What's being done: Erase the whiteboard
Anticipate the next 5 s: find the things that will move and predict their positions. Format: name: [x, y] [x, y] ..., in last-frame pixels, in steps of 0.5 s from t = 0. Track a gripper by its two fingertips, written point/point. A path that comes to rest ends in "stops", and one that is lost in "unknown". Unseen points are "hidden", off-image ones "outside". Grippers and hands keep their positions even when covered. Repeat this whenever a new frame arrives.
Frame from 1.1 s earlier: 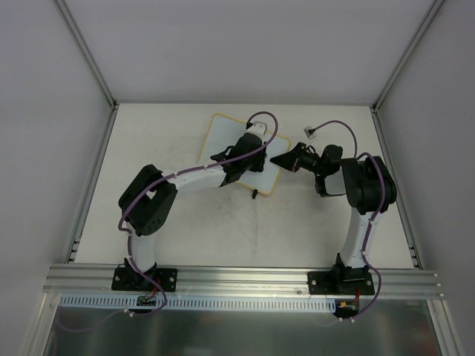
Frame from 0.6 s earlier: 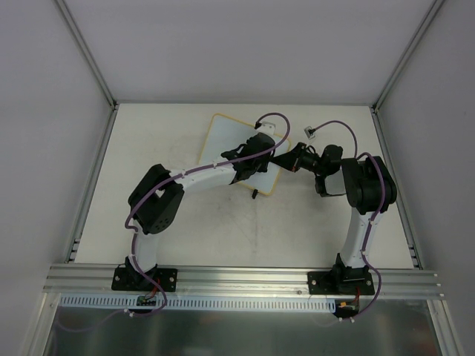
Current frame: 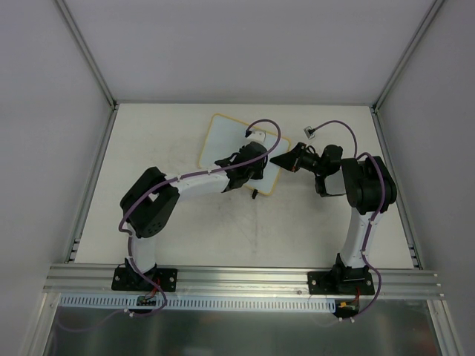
black bone-shaped eraser: [257, 170] [256, 168] [256, 163] [260, 154] [259, 169] [245, 179] [223, 191] [206, 203] [193, 214] [196, 212] [196, 212]
robot's left gripper: [253, 169]/[259, 170] [254, 167]/[260, 169] [256, 159]/[261, 162] [259, 152]/[265, 154] [258, 168]/[264, 170] [245, 178]/[250, 180] [223, 158]/[230, 159] [200, 194]/[206, 195] [191, 214]/[197, 213] [190, 213]/[202, 213] [185, 204]/[210, 203]

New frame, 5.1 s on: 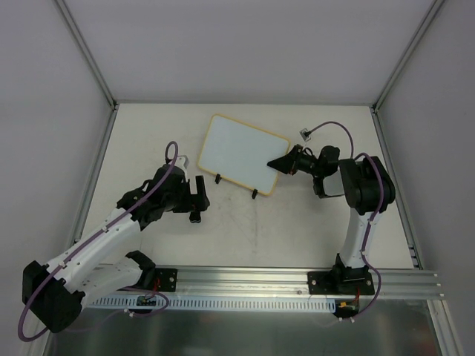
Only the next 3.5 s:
robot's left gripper: [184, 203]/[209, 202] [182, 207]/[207, 207] [181, 208]/[207, 207] [180, 205]/[205, 205] [174, 204]/[199, 204] [167, 201]/[192, 201] [162, 199]/[186, 199] [160, 199]/[185, 198]
robot's right gripper: [268, 162]/[269, 162] [267, 166]/[269, 164] [271, 165]/[276, 162] [295, 163]/[304, 161] [308, 180]/[324, 171] [308, 199]/[326, 198] [309, 201]/[327, 202] [309, 202]/[328, 202]

